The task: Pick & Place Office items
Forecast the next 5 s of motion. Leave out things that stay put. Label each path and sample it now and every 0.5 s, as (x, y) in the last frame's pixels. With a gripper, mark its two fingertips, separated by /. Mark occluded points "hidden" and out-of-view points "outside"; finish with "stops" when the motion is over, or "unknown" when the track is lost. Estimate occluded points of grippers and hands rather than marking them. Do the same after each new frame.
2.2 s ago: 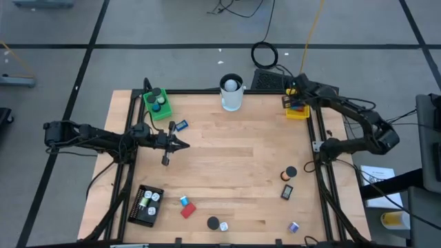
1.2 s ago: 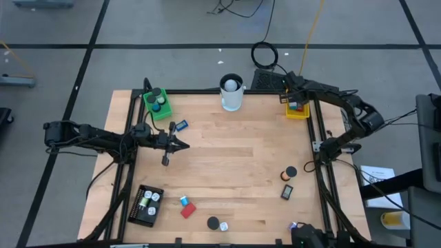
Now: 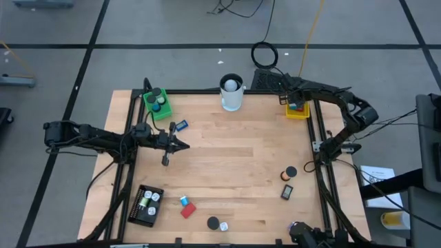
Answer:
robot's left gripper: (190, 146)/(190, 147) (190, 146)/(190, 147) (190, 146)/(190, 147) (190, 146)/(190, 147) (190, 145)/(190, 146) (198, 146)/(198, 147) (195, 165)/(194, 170) (190, 181)/(186, 194) (189, 191)/(184, 203) (189, 194)/(183, 206) (193, 192)/(187, 204)
robot's right gripper: (298, 96)/(304, 95) (297, 99)/(304, 98) (296, 99)/(306, 97) (294, 97)/(299, 95) (268, 102)/(269, 101) (260, 112)/(260, 112) (259, 115)/(259, 115) stops

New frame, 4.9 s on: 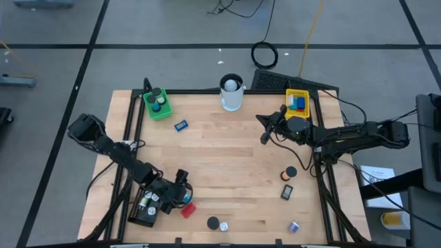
light blue thread spool: (187, 198) (180, 197) (174, 197) hidden hidden hidden hidden hidden hidden hidden hidden
robot's left gripper: (192, 192)/(187, 204) (192, 198)/(188, 206) (186, 188)/(185, 190) (184, 185)/(182, 192) (185, 186)/(177, 198) (184, 185)/(180, 198) (177, 172)/(173, 186) (177, 171)/(171, 182) (177, 172)/(172, 181) (177, 173)/(175, 179) (170, 187)/(169, 194)

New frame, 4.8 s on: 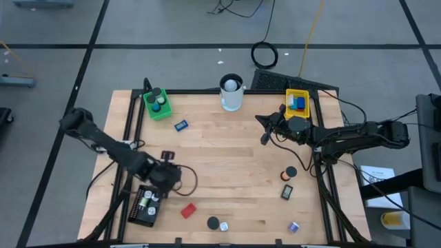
robot's left gripper: (178, 174)/(177, 180) (156, 205)/(155, 211) (141, 207)/(143, 214) (138, 207)/(138, 214) (141, 206)/(141, 217) (158, 199)/(157, 206) (197, 177)/(197, 178) (202, 147)/(202, 148) stops
robot's right gripper: (256, 116)/(256, 115) (256, 116)/(256, 115) (256, 116)/(256, 115) (256, 116)/(256, 115) (256, 116)/(256, 115) (256, 116)/(256, 115) (256, 116)/(256, 115) (258, 121)/(259, 120) (277, 142)/(278, 141) (290, 166)/(295, 161) (288, 174)/(299, 163)

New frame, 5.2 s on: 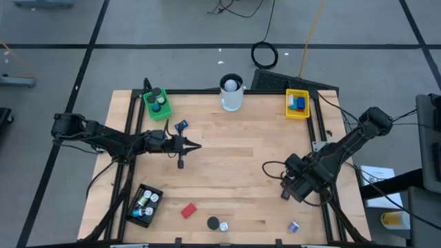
orange bottle with black cap: (289, 174) (289, 174) (289, 174) hidden hidden hidden hidden (212, 133) stops
robot's left gripper: (202, 145)/(202, 147) (202, 145)/(202, 147) (202, 146)/(202, 147) (201, 139)/(201, 140) (190, 129)/(191, 130) (190, 128)/(190, 129) (190, 128)/(190, 129) (190, 129)/(190, 130) (190, 130)/(191, 131) (202, 132)/(203, 133) (209, 128)/(212, 138)
robot's right gripper: (287, 176)/(297, 164) (286, 176)/(295, 166) (288, 174)/(294, 168) (279, 171)/(284, 164) (233, 144)/(236, 136) (214, 137)/(215, 129) (214, 135)/(215, 127) (213, 137)/(214, 126) (220, 131)/(222, 119) (246, 129)/(247, 126) (252, 128)/(253, 128)

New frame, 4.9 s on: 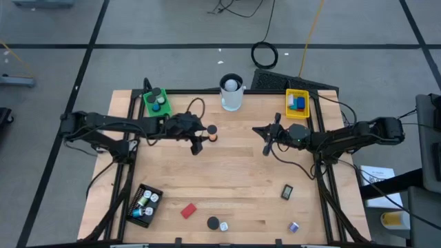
robot's left gripper: (207, 128)/(210, 136) (212, 120)/(219, 136) (213, 122)/(218, 137) (213, 125)/(216, 133) (176, 97)/(183, 104) (157, 93)/(165, 96) (156, 96)/(164, 98) (158, 96)/(166, 99) (159, 98)/(166, 101) stops

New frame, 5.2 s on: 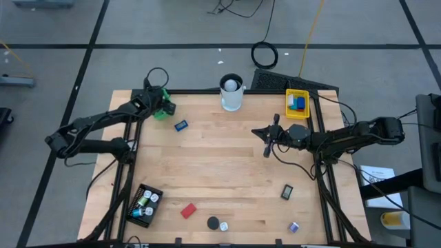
robot's left gripper: (159, 99)/(168, 102) (161, 97)/(170, 102) (154, 105)/(160, 109) (158, 113)/(158, 113) (159, 107)/(159, 107) (163, 107)/(163, 107) (166, 108)/(166, 108) (166, 103)/(167, 103) (194, 121)/(195, 122) (196, 134)/(196, 135) (196, 135)/(196, 135)
robot's right gripper: (252, 130)/(252, 130) (252, 130)/(252, 130) (252, 130)/(252, 130) (252, 130)/(252, 130) (252, 130)/(252, 130) (252, 130)/(252, 130) (252, 130)/(252, 130) (252, 130)/(252, 130) (261, 137)/(261, 137) (272, 166)/(273, 162) (287, 193)/(287, 181)

